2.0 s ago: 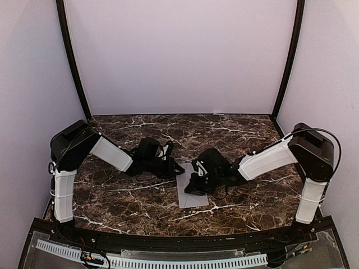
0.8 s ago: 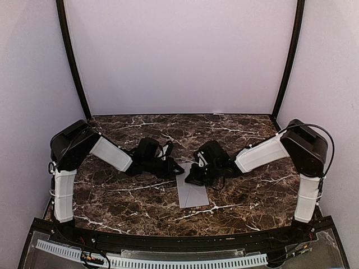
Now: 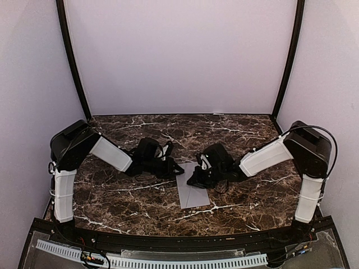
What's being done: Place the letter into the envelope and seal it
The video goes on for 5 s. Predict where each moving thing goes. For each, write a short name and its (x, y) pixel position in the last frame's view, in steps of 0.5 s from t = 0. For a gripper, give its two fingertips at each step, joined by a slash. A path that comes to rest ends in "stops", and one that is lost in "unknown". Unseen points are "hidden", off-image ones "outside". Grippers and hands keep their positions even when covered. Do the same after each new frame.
robot's left gripper: (182, 172)/(183, 172) (182, 172)/(183, 172) (182, 172)/(183, 172) (182, 173)/(183, 172) (182, 173)/(183, 172) (182, 173)/(183, 172) (182, 173)/(183, 172) (182, 173)/(183, 172) (177, 147)/(183, 145) (143, 120)/(151, 117) (134, 125)/(143, 122)
robot's right gripper: (188, 183)/(188, 183) (187, 191)/(187, 191) (186, 188)/(186, 188) (186, 178)/(187, 178) (187, 184)/(188, 184) (185, 192)/(185, 192) (186, 186)/(186, 186) (187, 180)/(187, 181) (191, 158)/(197, 159) (207, 165)/(217, 166) (203, 164)/(213, 164)

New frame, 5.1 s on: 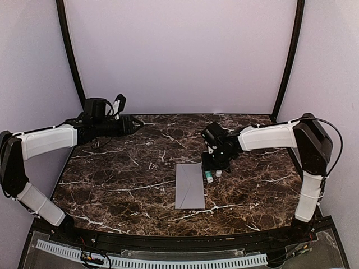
green and white glue stick: (208, 173) (208, 173) (206, 164) (199, 121) (191, 119) (186, 122) (186, 123) (184, 124) (184, 125) (183, 124) (176, 117)
robot's left gripper: (134, 127)/(143, 125) (134, 127)/(143, 125) (138, 122)/(145, 120) (176, 124)/(177, 123) (190, 124)/(188, 124) (191, 123)/(190, 123) (191, 124)/(190, 124) (192, 129)/(191, 130) (192, 129)/(191, 129) (190, 128)/(190, 129) (183, 120)/(182, 120)
robot's right gripper: (204, 168)/(213, 167) (204, 169)/(210, 168) (203, 158)/(207, 158) (199, 107)/(201, 107) (185, 112)/(185, 111) (182, 115)/(182, 114) (181, 116)/(182, 115) (181, 116)/(181, 115) (180, 118)/(179, 117) (184, 118)/(185, 115) (187, 138)/(188, 133)

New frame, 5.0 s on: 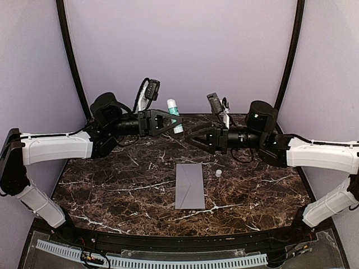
green and white glue stick: (175, 116) (174, 117) (175, 117) (174, 116) (169, 116) (169, 112) (163, 111) (161, 111) (162, 113) (165, 114) (168, 115)
robot's left gripper: (183, 120)/(181, 120) (182, 122)/(181, 122) (182, 122)/(181, 122) (179, 119)/(182, 120) (173, 120)/(176, 119) (172, 113)/(174, 112) (170, 113)/(169, 114) (169, 114)/(167, 115) (171, 116)/(168, 117) (173, 116)/(172, 118) (174, 119)/(176, 120)
robot's right gripper: (186, 139)/(186, 134) (172, 138)/(171, 135) (171, 135)/(171, 134) (170, 130)/(173, 129) (166, 131)/(172, 129) (174, 125)/(190, 121) (180, 125)/(180, 121) (168, 127)/(167, 124) (164, 128)/(163, 127) (164, 127)/(164, 126) (167, 129)/(169, 127)

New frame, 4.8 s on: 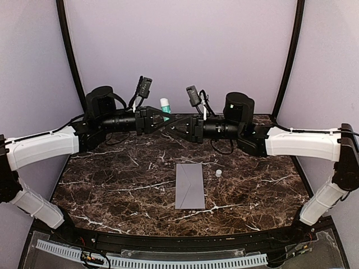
robot's left gripper: (174, 118)/(175, 119) (173, 118)/(176, 119) (166, 117)/(170, 117) (170, 117)/(173, 116) (176, 121)/(178, 121) (177, 115)/(176, 117) (176, 116)/(174, 117) (176, 116)/(174, 118) (175, 117)/(174, 119) (174, 117)/(176, 118) (167, 114)/(171, 114)
robot's right gripper: (166, 127)/(167, 126) (167, 127)/(171, 125) (161, 128)/(166, 126) (160, 131)/(174, 127) (183, 118)/(191, 116) (182, 124)/(181, 120) (172, 129)/(171, 127) (168, 130)/(167, 129) (167, 130)/(167, 129) (166, 127)/(169, 126) (160, 126)/(165, 125)

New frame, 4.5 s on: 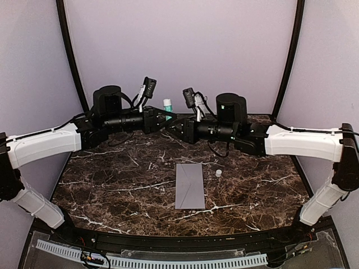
green and white glue stick: (169, 115) (168, 114) (168, 113) (168, 113) (166, 112) (165, 111) (164, 111) (163, 111) (162, 111) (160, 112) (147, 121)
robot's left gripper: (174, 117)/(177, 118) (167, 114)/(171, 114) (172, 116)/(176, 116) (175, 115)/(175, 116) (173, 111)/(172, 112) (173, 112)/(171, 113) (172, 113)/(171, 115) (171, 113)/(172, 114) (166, 112)/(169, 112) (166, 114)/(169, 114) (151, 126)/(153, 126)
robot's right gripper: (166, 127)/(169, 126) (160, 126)/(165, 125) (170, 124)/(183, 122) (181, 119)/(182, 116) (173, 126)/(172, 124) (167, 126)/(166, 125) (165, 126)/(165, 125) (164, 124)/(166, 124) (159, 122)/(163, 120) (157, 128)/(171, 124) (209, 134)/(223, 135)

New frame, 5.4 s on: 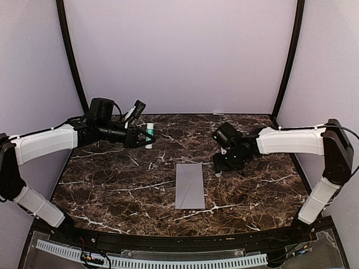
green and white glue stick: (149, 136) (152, 139) (154, 143) (157, 148) (164, 158) (172, 171) (175, 174) stops
small white cap: (218, 173) hidden hidden (218, 155) (207, 156) (193, 159) (189, 159) (188, 160) (187, 160) (185, 162) (184, 162)
robot's left gripper: (153, 139)/(155, 140) (156, 142)/(158, 144) (157, 143)/(158, 144) (157, 146)/(158, 148) (175, 169)/(174, 172) (178, 178)/(178, 180) stops
robot's right gripper: (215, 168)/(229, 166) (214, 173)/(223, 172) (216, 173)/(222, 172) (219, 167)/(223, 166) (201, 145)/(203, 145) (192, 154)/(193, 155) (186, 163)/(187, 164) (188, 158)/(189, 159) (188, 158)/(189, 159) (186, 161)/(187, 162) (184, 162)/(185, 162)

